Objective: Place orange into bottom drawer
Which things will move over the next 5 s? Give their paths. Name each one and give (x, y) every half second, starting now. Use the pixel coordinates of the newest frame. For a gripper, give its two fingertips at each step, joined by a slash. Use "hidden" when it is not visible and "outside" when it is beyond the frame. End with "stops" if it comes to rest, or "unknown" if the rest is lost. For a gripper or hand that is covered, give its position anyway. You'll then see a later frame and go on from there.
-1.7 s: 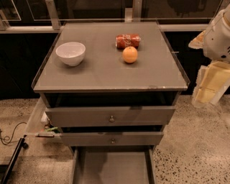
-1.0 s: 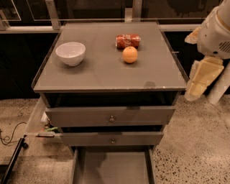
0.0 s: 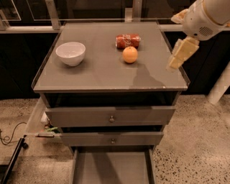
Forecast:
robot gripper: (170, 69)/(172, 19) (165, 66)/(168, 19) (160, 63)/(164, 18) (147, 61)/(155, 22) (139, 62)/(150, 29) (134, 63)/(146, 35) (128, 63)/(139, 38) (127, 63)/(137, 41) (126, 60)/(133, 45) (127, 58)/(130, 48) (125, 57)/(128, 47)

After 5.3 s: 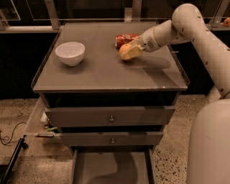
orange: (126, 52) (125, 48) (130, 45) (140, 50) (153, 66) (158, 86) (158, 105) (156, 104) (156, 108) (146, 127) (136, 146)
robot gripper: (123, 57)/(126, 46) (121, 53)/(124, 42) (126, 52)/(130, 38) (136, 58)/(140, 42) (149, 74)/(153, 56) (154, 95)/(159, 75) (153, 113)/(159, 93) (151, 112)/(156, 92) (151, 116)/(156, 97) (141, 135)/(147, 116) (132, 154)/(137, 135)

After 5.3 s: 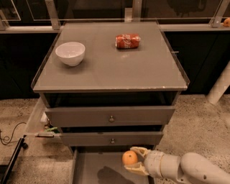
orange: (130, 158) (131, 163) (130, 162) (129, 158) (128, 155) (128, 156) (129, 158) (127, 159) (123, 161) (120, 163) (118, 165)
robot gripper: (125, 167)/(131, 148) (127, 171)/(133, 154) (125, 170)/(131, 153) (125, 165)/(131, 150) (124, 161)/(129, 147) (125, 162)/(129, 149) (126, 164)/(130, 150) (124, 165)/(128, 151) (120, 167)/(124, 154) (117, 170)/(121, 156) (115, 171)/(119, 158)

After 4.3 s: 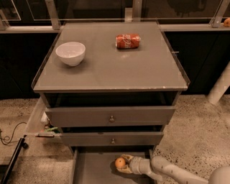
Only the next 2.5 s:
orange: (120, 163) (119, 165) (118, 166) stops
robot gripper: (118, 169)/(122, 156) (116, 171)/(120, 158) (115, 172)/(119, 159) (115, 172)/(119, 159) (114, 172)/(119, 160) (114, 177)/(122, 156)

